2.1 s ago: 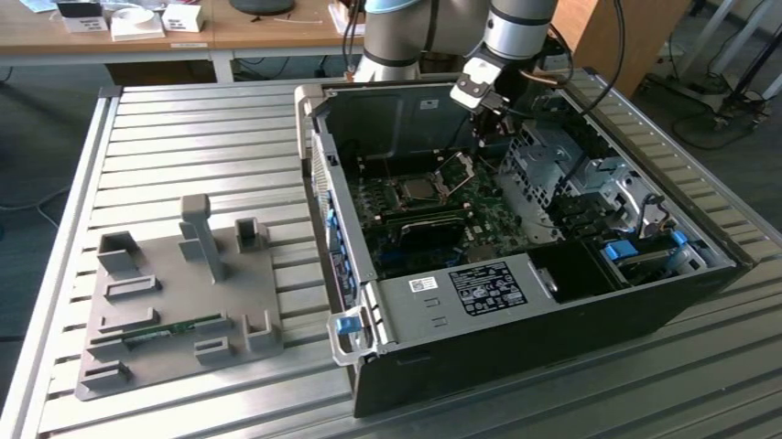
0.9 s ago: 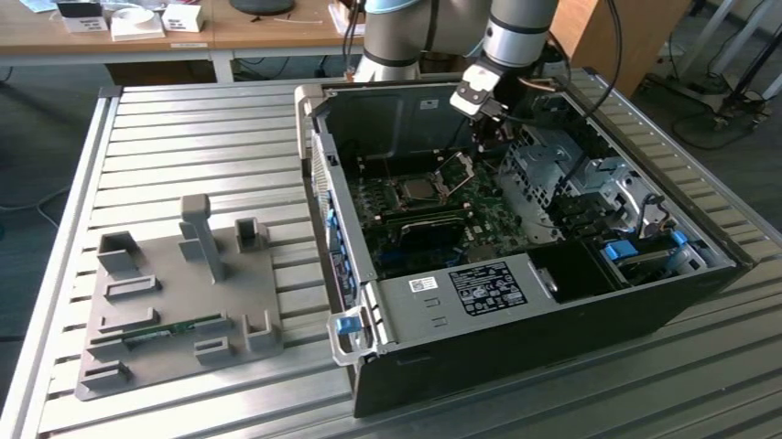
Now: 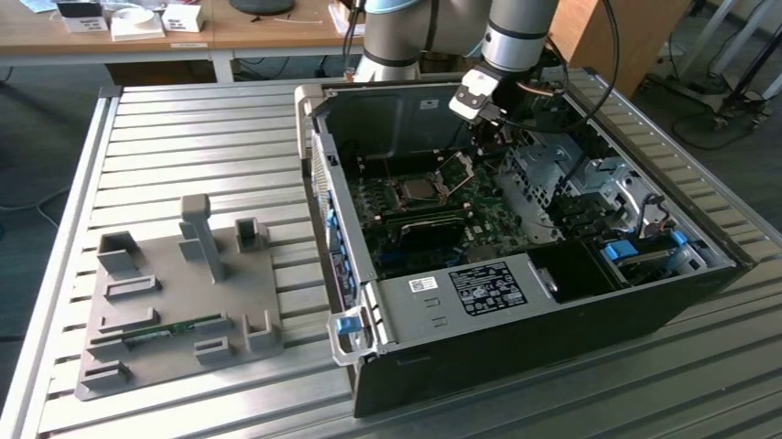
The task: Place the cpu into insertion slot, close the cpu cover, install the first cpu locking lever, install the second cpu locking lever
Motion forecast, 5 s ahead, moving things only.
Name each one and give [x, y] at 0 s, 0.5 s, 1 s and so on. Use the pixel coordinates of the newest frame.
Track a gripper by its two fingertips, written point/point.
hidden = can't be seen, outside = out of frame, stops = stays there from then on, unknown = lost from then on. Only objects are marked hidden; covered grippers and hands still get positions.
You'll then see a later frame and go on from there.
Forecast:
metal CPU socket cover: [455, 173] [455, 173] [452, 172] [449, 171] [447, 169] [447, 169] [447, 169] [445, 169] [444, 169] [439, 173] [433, 178]
gripper: [478, 161]/[478, 160] [477, 161]/[477, 161] [473, 161]/[473, 161] [466, 162]/[466, 162] [464, 163]/[463, 162] [463, 163]/[463, 162] [463, 163]/[463, 163] [462, 163]/[462, 163] [458, 164]/[458, 163] [452, 165]/[451, 164] [446, 165]/[446, 165]

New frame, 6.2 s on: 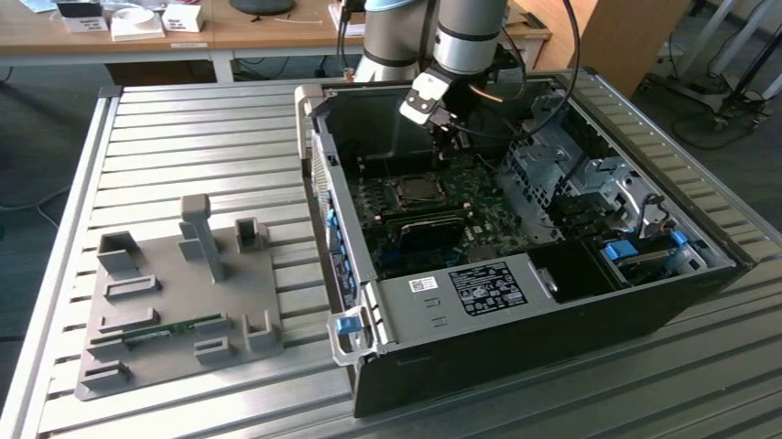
gripper: [443, 166]/[443, 166] [438, 167]/[438, 167] [438, 167]/[438, 167] [434, 168]/[434, 168] [427, 170]/[427, 170] [426, 172]/[426, 172] [422, 175]/[422, 175] stops

